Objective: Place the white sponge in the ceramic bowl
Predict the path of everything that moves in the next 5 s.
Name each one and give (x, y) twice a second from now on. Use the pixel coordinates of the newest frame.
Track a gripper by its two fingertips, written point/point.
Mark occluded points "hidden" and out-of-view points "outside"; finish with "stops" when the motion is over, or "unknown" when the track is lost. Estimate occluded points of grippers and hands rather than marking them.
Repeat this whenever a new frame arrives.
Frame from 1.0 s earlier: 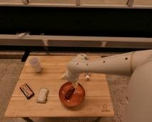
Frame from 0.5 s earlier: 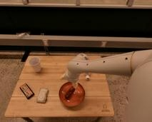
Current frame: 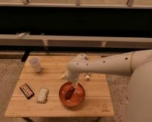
white sponge: (43, 95) (43, 95) (43, 95) (43, 95) (43, 95) (43, 95) (43, 95) (43, 95) (43, 95) (44, 95) (45, 91)
robot's right gripper: (75, 88)/(59, 80) (75, 88)/(59, 80) (75, 88)/(59, 80) (75, 88)/(59, 80) (72, 87)/(57, 81) (59, 85)/(42, 82) (52, 87)/(35, 89) (52, 90)/(35, 91) (51, 92)/(35, 94) (49, 93)/(38, 95) (45, 92)/(43, 92)

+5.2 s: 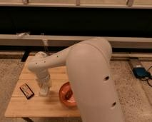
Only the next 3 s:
white sponge: (45, 89) (55, 88) (65, 87) (72, 87) (74, 88) (73, 92) (73, 93)
dark brown snack bar: (70, 93) (70, 93) (70, 93) (70, 93) (70, 93) (67, 92) (66, 93)
robot's right gripper: (44, 90)/(43, 90) (53, 82)/(52, 82) (65, 81)/(64, 81) (77, 85)/(69, 83) (83, 88)/(68, 83) stops

